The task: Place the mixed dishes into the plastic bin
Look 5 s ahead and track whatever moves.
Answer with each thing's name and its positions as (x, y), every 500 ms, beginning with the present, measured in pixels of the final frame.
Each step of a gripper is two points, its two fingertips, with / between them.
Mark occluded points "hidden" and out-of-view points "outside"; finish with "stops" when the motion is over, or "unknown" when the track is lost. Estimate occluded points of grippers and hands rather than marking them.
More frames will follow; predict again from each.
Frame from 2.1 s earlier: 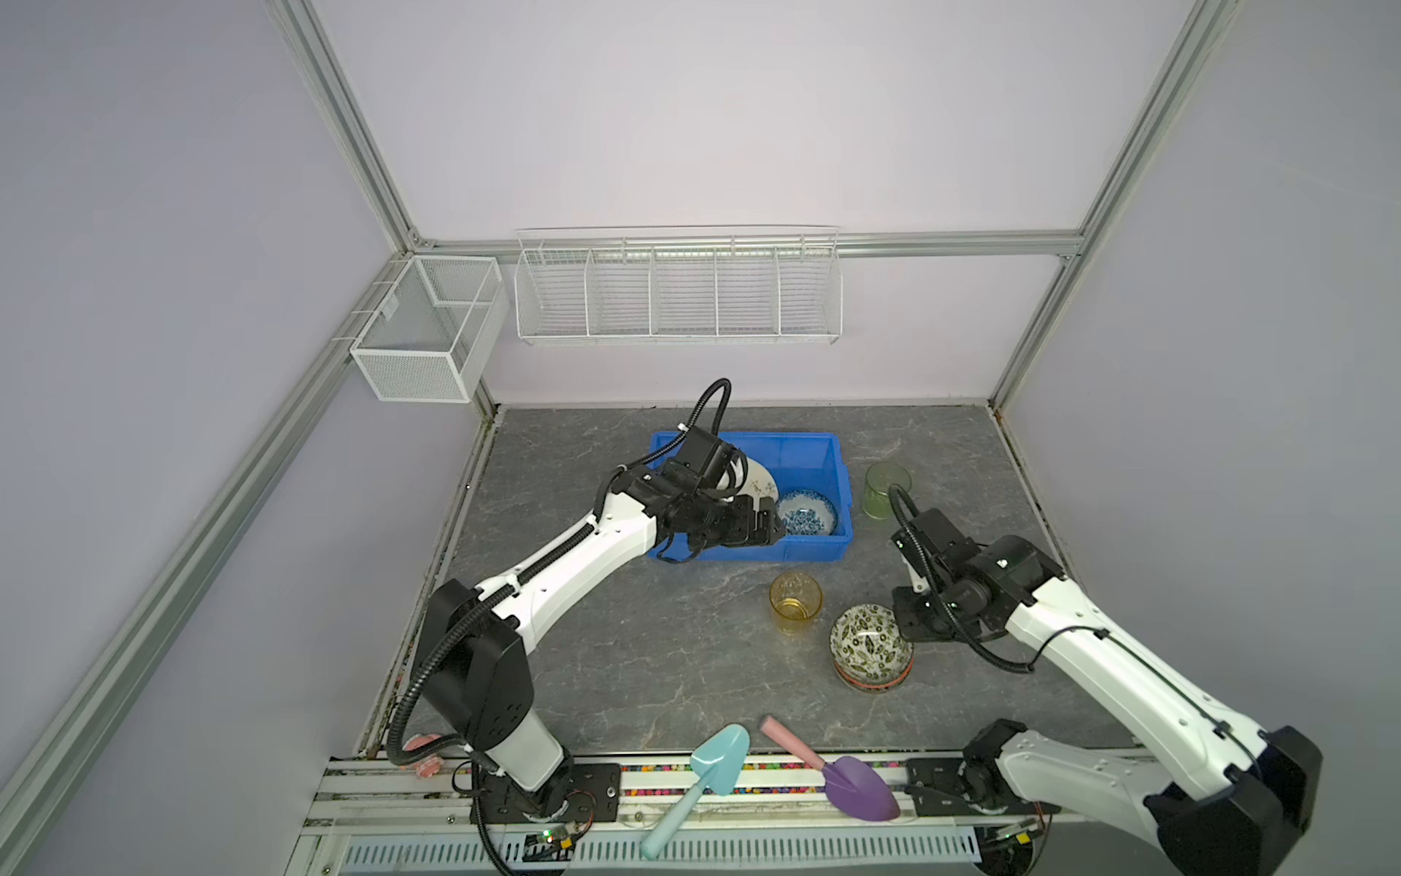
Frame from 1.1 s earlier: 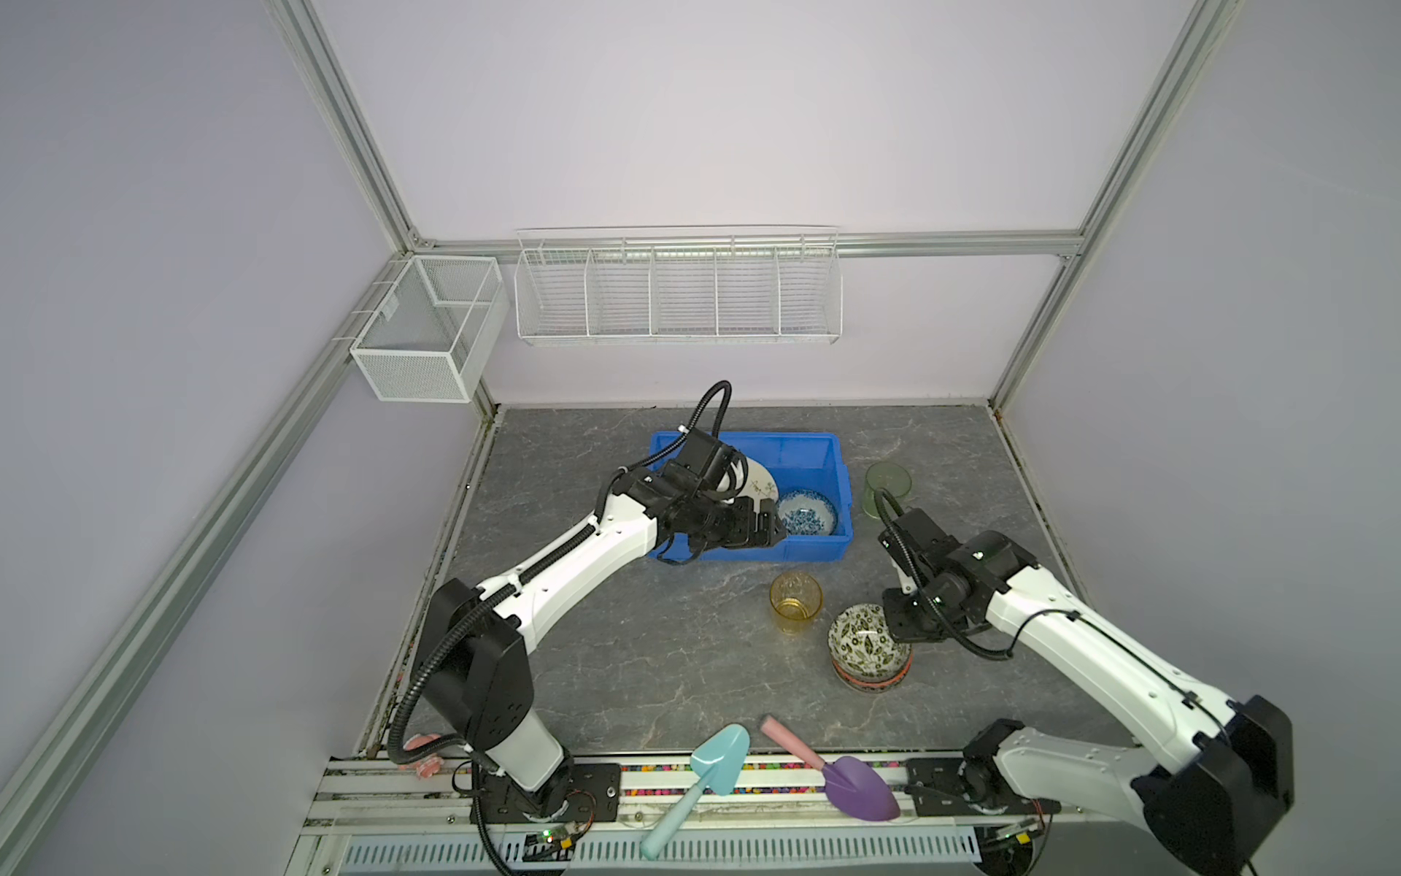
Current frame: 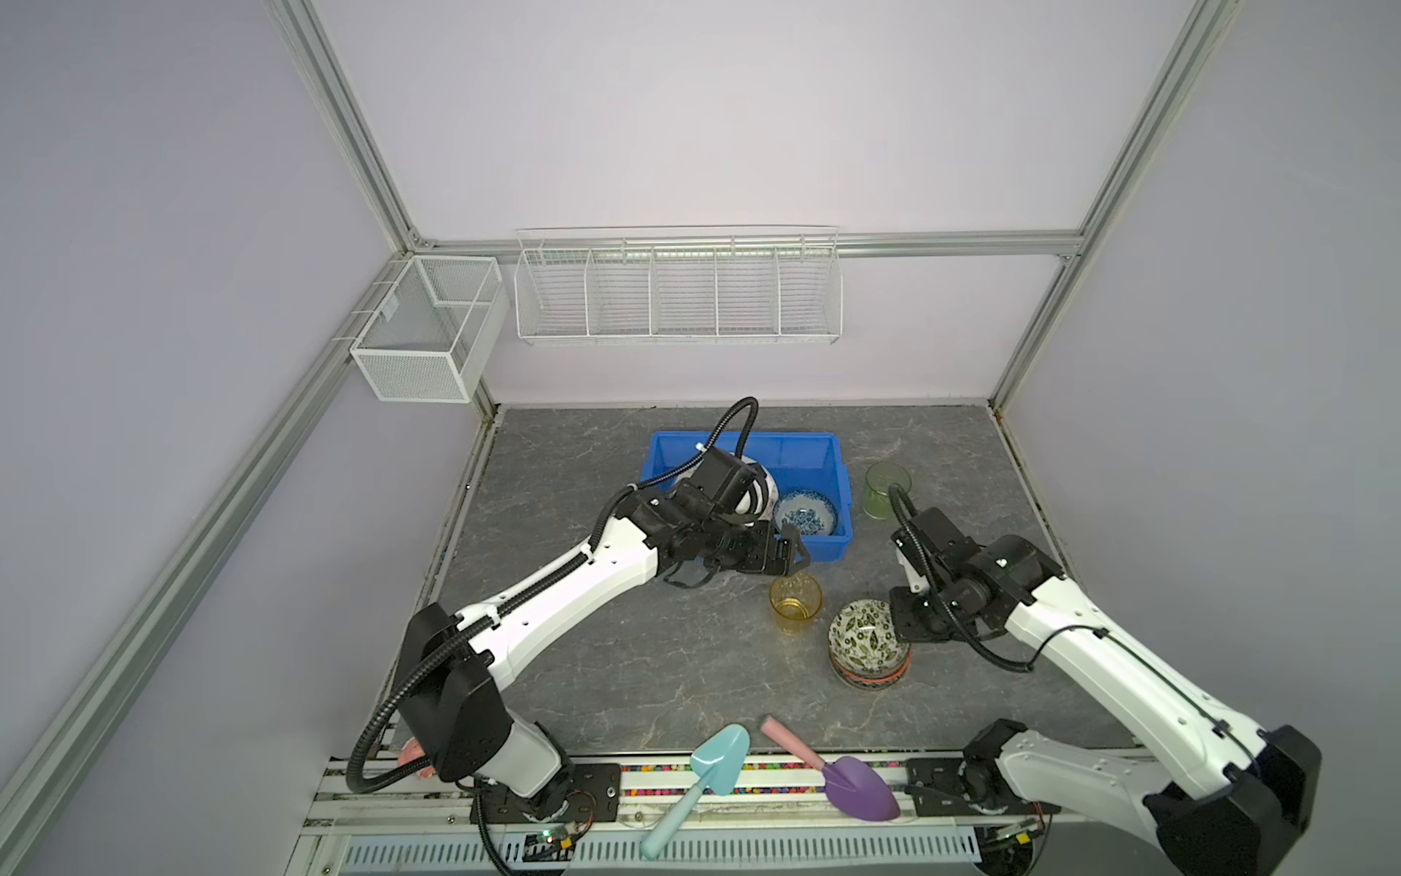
black-and-white leaf-patterned bowl: (869, 637) (869, 626) (873, 626) (875, 626) (876, 626) (874, 626) (868, 612) (842, 549) (813, 504) stops
left gripper: (801, 569)/(806, 541) (812, 615)/(821, 585) (841, 621)/(848, 596) (845, 618)/(852, 596) (847, 616)/(852, 603) (847, 614)/(852, 606) (842, 599)/(846, 592) (818, 540)/(820, 532) (793, 497)/(795, 488) stops
right gripper: (897, 629)/(904, 635) (902, 620)/(908, 626) (911, 622)/(916, 630) (915, 624)/(919, 632) (915, 624)/(919, 633) (910, 617)/(922, 634) (906, 606)/(924, 631) stops

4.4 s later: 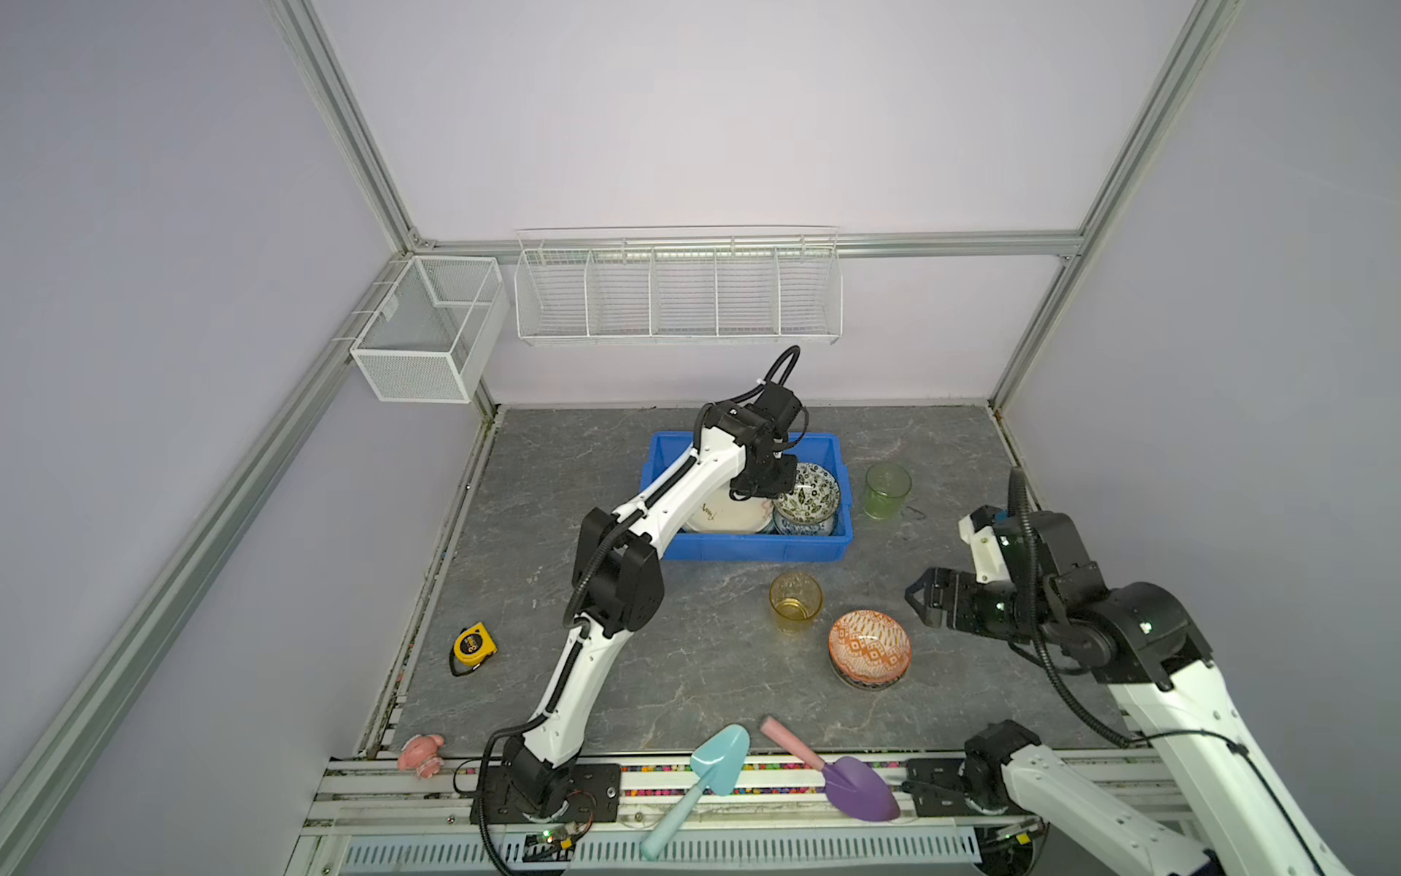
left gripper: (788, 486)/(790, 477) (789, 491)/(791, 482) (790, 496)/(792, 487) (791, 500)/(793, 490) (795, 502)/(797, 482) (798, 498)/(800, 470) (799, 498)/(801, 468) (800, 498)/(802, 468) (802, 497)/(804, 466) (802, 501)/(804, 468) (788, 518)/(790, 483)
right gripper: (904, 593)/(926, 626) (906, 595)/(928, 627) (909, 597)/(929, 628) (911, 598)/(930, 629) (909, 598)/(929, 629) (908, 598)/(928, 629) (908, 600)/(928, 630) (901, 609)/(921, 635) (892, 622)/(912, 643) (890, 643)/(908, 655) (893, 647)/(905, 655)

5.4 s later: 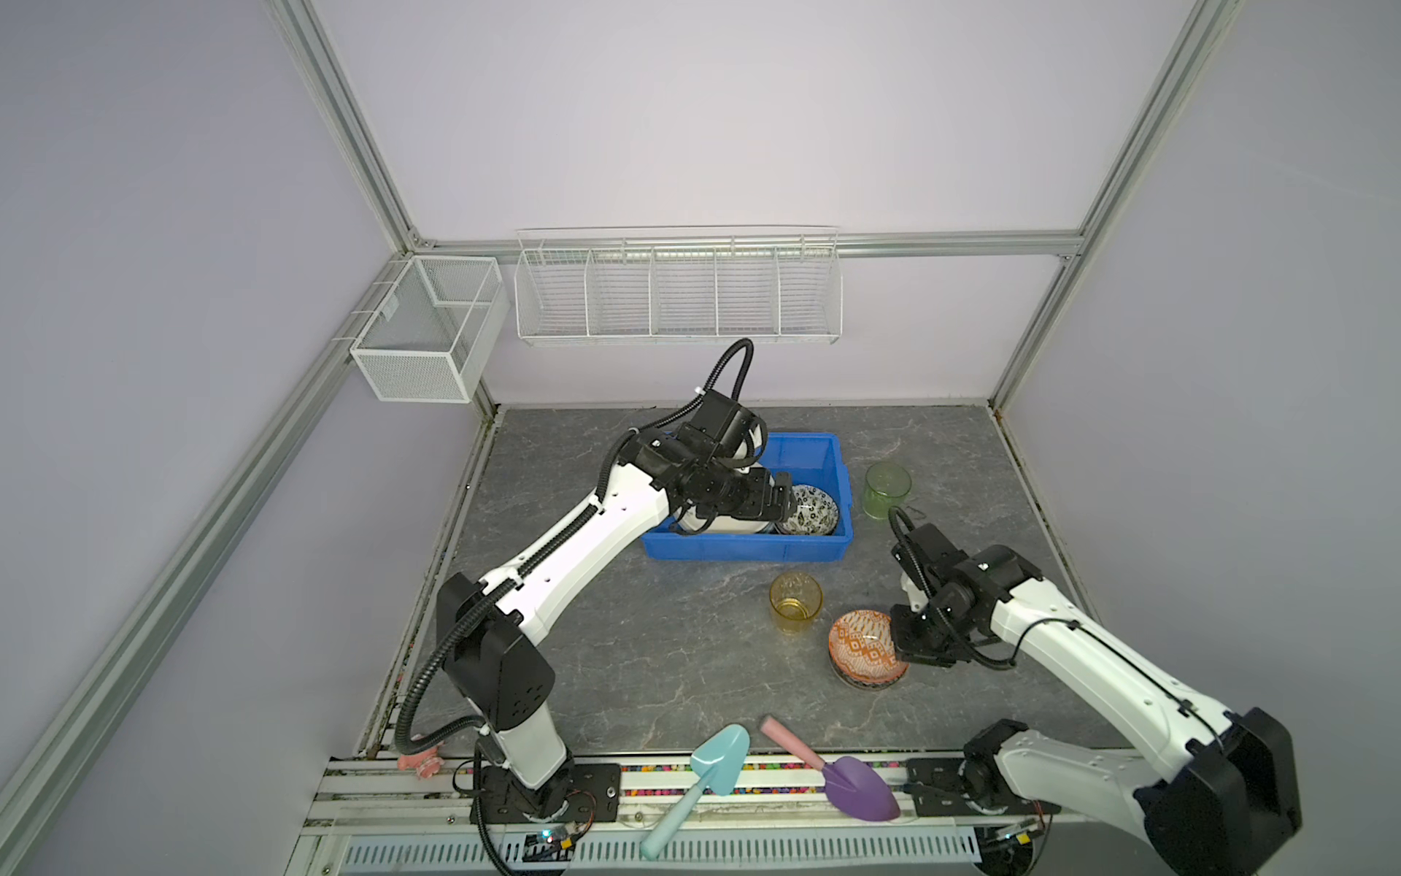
orange patterned bowl: (869, 648) (869, 648) (869, 648) (867, 645) (868, 635) (870, 627) (872, 620) (873, 615) (873, 613) (873, 611) (868, 590)
left gripper: (790, 519)/(792, 484) (790, 519)/(792, 484) (792, 521)/(794, 486) (792, 521)/(795, 486) (804, 542)/(809, 509) (819, 567)/(825, 537) (833, 588)/(840, 562) (845, 604)/(852, 584) (847, 603)/(853, 589) (849, 602)/(854, 593) (844, 579)/(848, 571)
right gripper: (895, 648)/(904, 655) (895, 645)/(904, 651) (895, 642)/(904, 649) (895, 640)/(904, 647) (900, 632)/(907, 639) (904, 625)/(911, 632) (908, 620)/(914, 626) (911, 615)/(917, 622) (911, 613)/(917, 621) (911, 611)/(917, 620) (913, 596)/(931, 622)

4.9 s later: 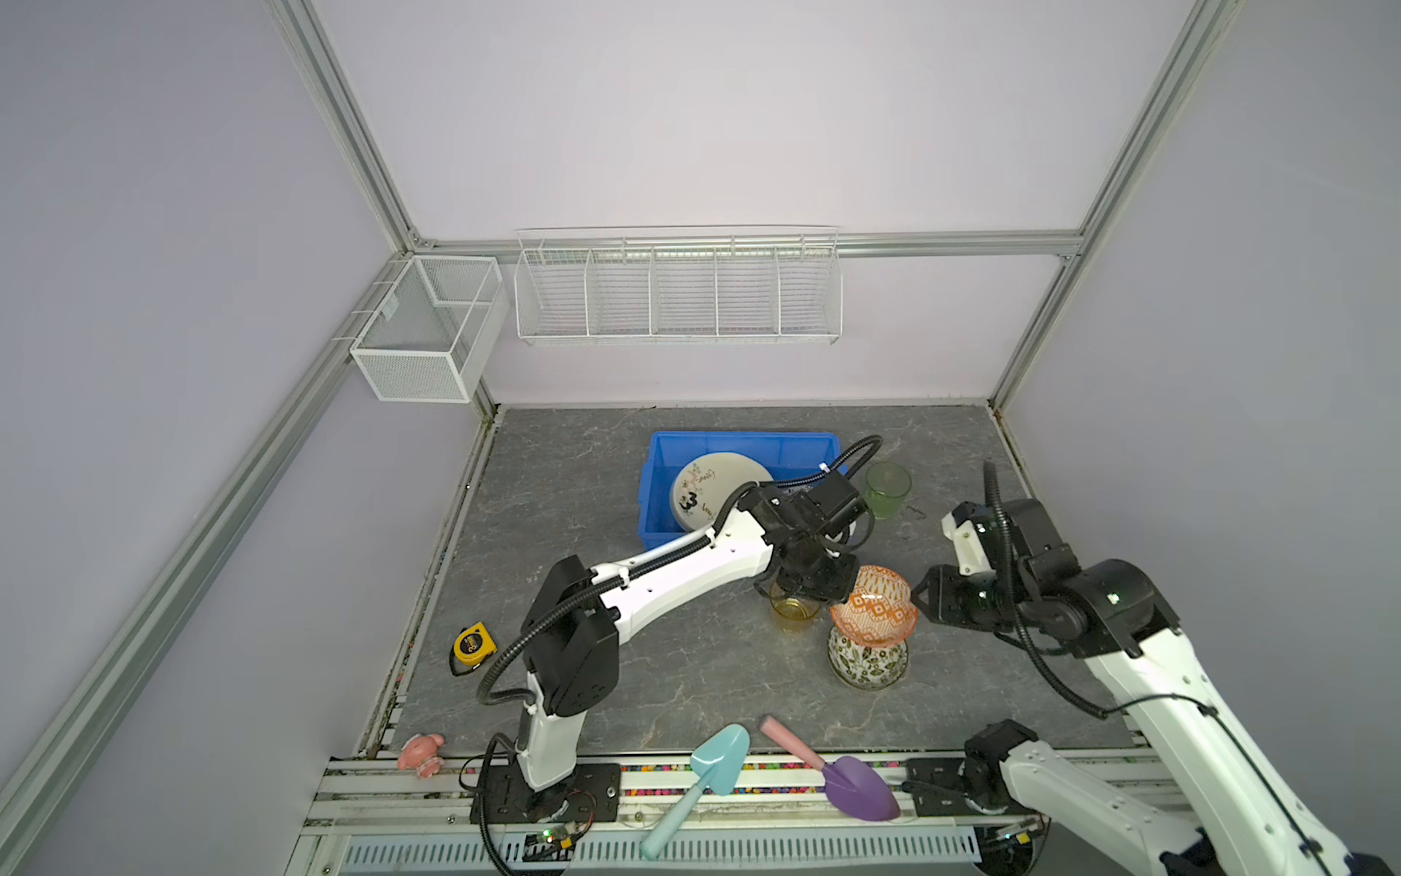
orange patterned bowl: (873, 604) (845, 532) (803, 493) (805, 497) stops
left gripper: (849, 593)/(854, 585) (821, 523)/(823, 515) (781, 486)/(784, 477) (785, 490)/(788, 481) (790, 493)/(792, 482) (794, 495)/(796, 476) (798, 497)/(800, 470) (806, 485)/(809, 452) (793, 495)/(801, 460) (783, 512)/(792, 479) (777, 527)/(788, 495)
right gripper: (911, 596)/(928, 620) (922, 598)/(943, 633) (922, 602)/(943, 637) (919, 602)/(939, 636) (917, 602)/(937, 634) (916, 601)/(936, 633) (915, 600)/(935, 631) (908, 603)/(928, 630) (890, 624)/(912, 643) (881, 641)/(903, 654) (885, 640)/(903, 652)

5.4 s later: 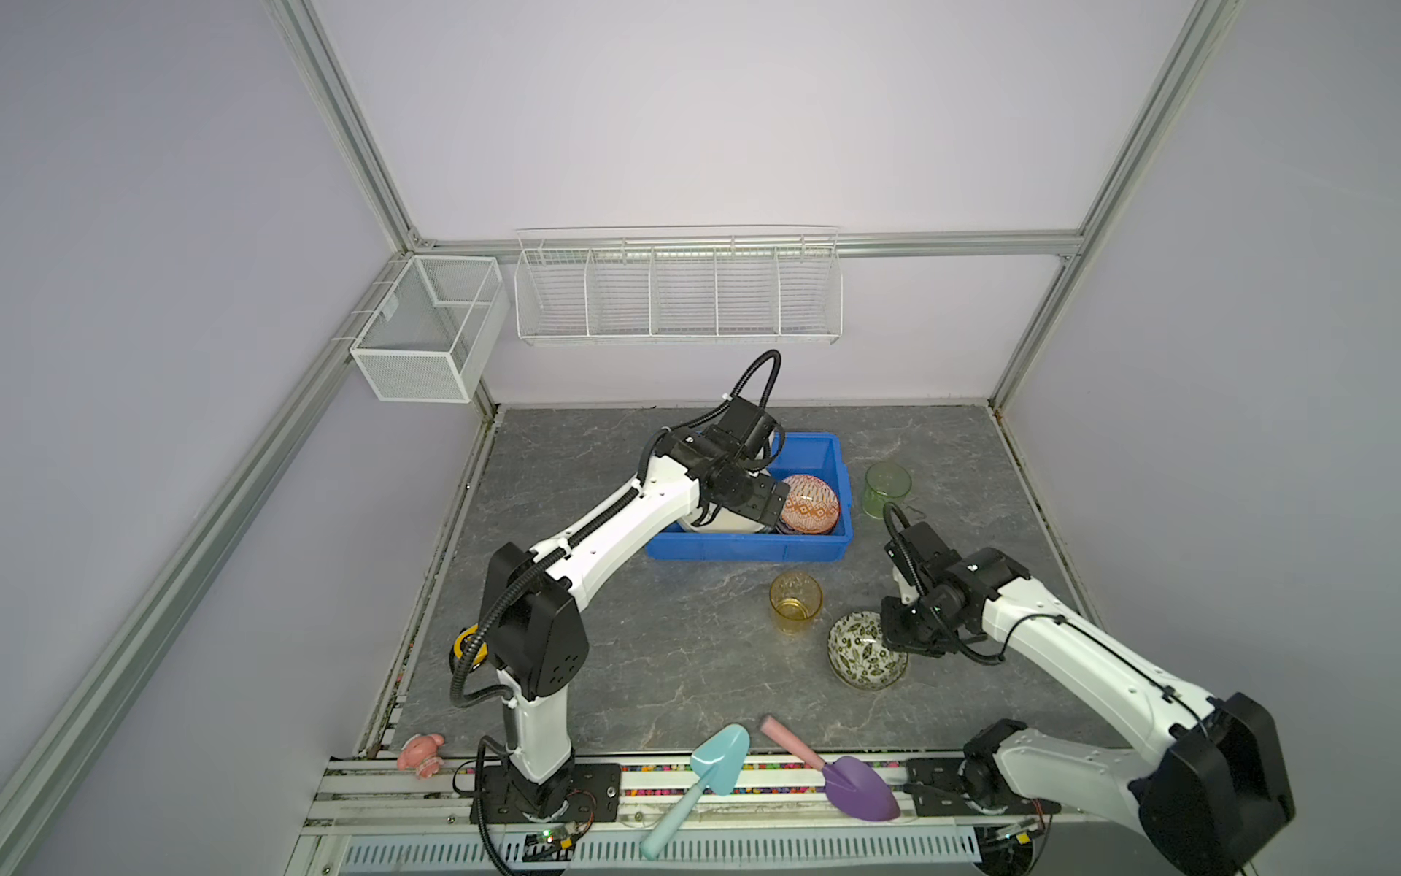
black-and-white leaf-patterned bowl: (867, 648) (867, 648) (870, 645) (871, 643) (871, 635) (870, 624) (869, 613) (869, 613) (865, 611) (846, 562) (826, 512)
left gripper: (777, 526)/(788, 493) (777, 526)/(788, 493) (779, 526)/(788, 493) (783, 522)/(791, 487) (798, 539)/(806, 507) (820, 573)/(827, 545) (841, 607)/(849, 583) (843, 604)/(849, 589) (845, 602)/(849, 593) (826, 555)/(829, 546) (807, 507)/(809, 499)
right gripper: (887, 642)/(900, 650) (891, 644)/(900, 650) (896, 644)/(904, 650) (899, 643)/(906, 649) (901, 636)/(908, 643) (904, 627)/(910, 633) (906, 618)/(913, 624) (906, 615)/(913, 622) (902, 611)/(908, 620) (898, 607)/(912, 625) (895, 604)/(916, 631)

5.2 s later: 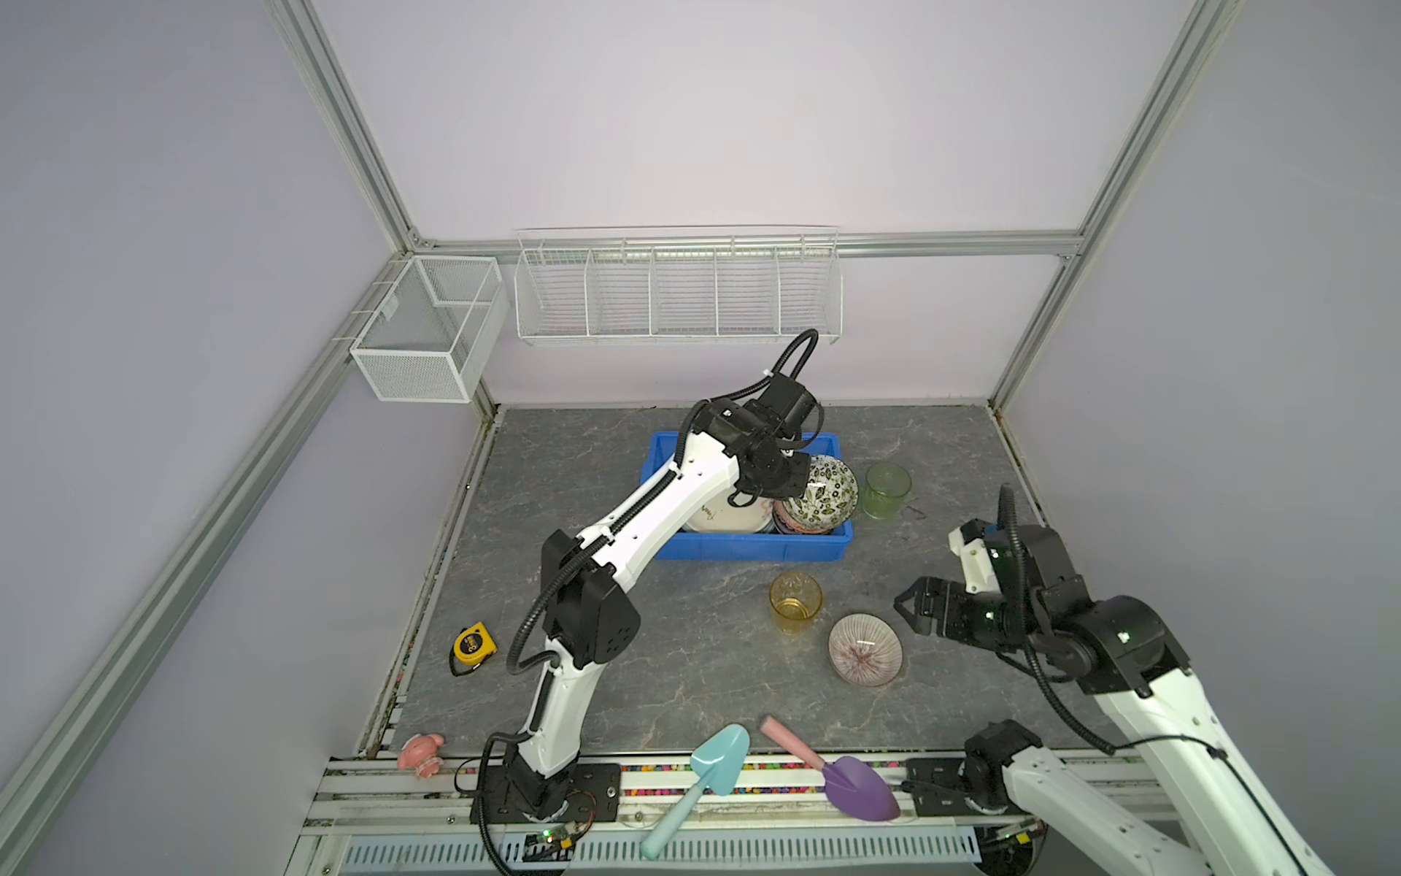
left gripper: (799, 488)/(801, 480) (795, 492)/(798, 484) (793, 491)/(795, 482) (794, 490)/(796, 481) (797, 493)/(799, 484) (801, 497)/(806, 475) (803, 492)/(808, 464) (805, 486)/(811, 453) (785, 496)/(791, 459) (767, 509)/(774, 470) (768, 502)/(775, 462)
right gripper: (893, 602)/(917, 633) (894, 608)/(917, 638) (893, 612)/(916, 641) (893, 613)/(915, 642) (893, 613)/(915, 642) (893, 613)/(915, 642) (890, 621)/(912, 647) (888, 630)/(910, 653) (878, 642)/(900, 658) stops

